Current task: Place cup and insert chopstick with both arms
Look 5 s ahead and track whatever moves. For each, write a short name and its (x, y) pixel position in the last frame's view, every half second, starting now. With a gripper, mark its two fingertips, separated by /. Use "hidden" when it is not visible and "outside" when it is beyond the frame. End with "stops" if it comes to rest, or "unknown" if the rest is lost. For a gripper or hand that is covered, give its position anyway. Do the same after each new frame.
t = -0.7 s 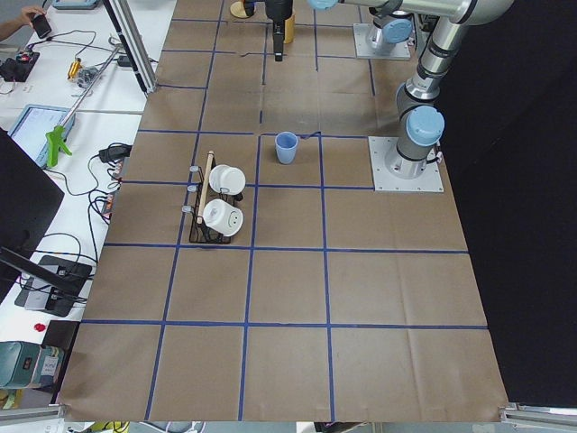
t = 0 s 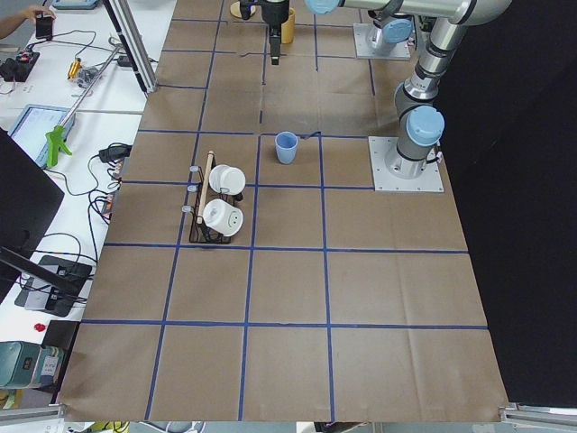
light blue cup: (286, 148) (286, 148) (286, 148) (286, 148) (285, 147) (283, 144) (273, 127) (261, 93) (261, 86) (261, 79) (261, 79)
right gripper: (275, 65)/(275, 59) (277, 90)/(277, 83) (278, 115)/(279, 108) (280, 134)/(281, 128) (283, 137)/(283, 132) (283, 136)/(283, 132) (273, 118)/(273, 113) (261, 84)/(261, 80) (260, 78)/(260, 73) (260, 71)/(260, 67) (258, 65)/(258, 59)

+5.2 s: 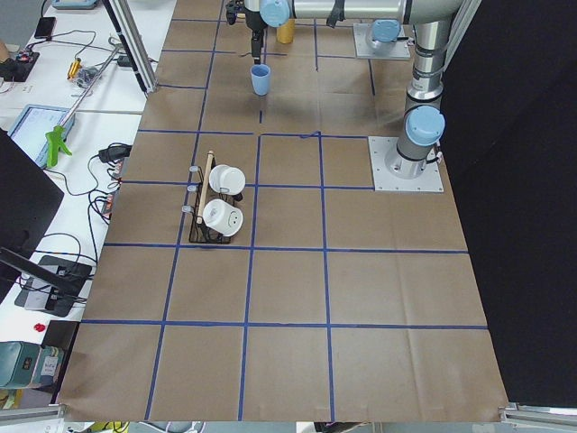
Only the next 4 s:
pink chopstick: hidden hidden hidden hidden (242, 49) (243, 52) (247, 59) (250, 66) (251, 68)
right gripper: (257, 63)/(257, 57) (273, 62)/(273, 56) (284, 64)/(284, 57) (279, 72)/(279, 65) (275, 80)/(275, 74) (272, 81)/(272, 75) (269, 75)/(269, 69) (266, 69)/(266, 63) (270, 55)/(270, 49)

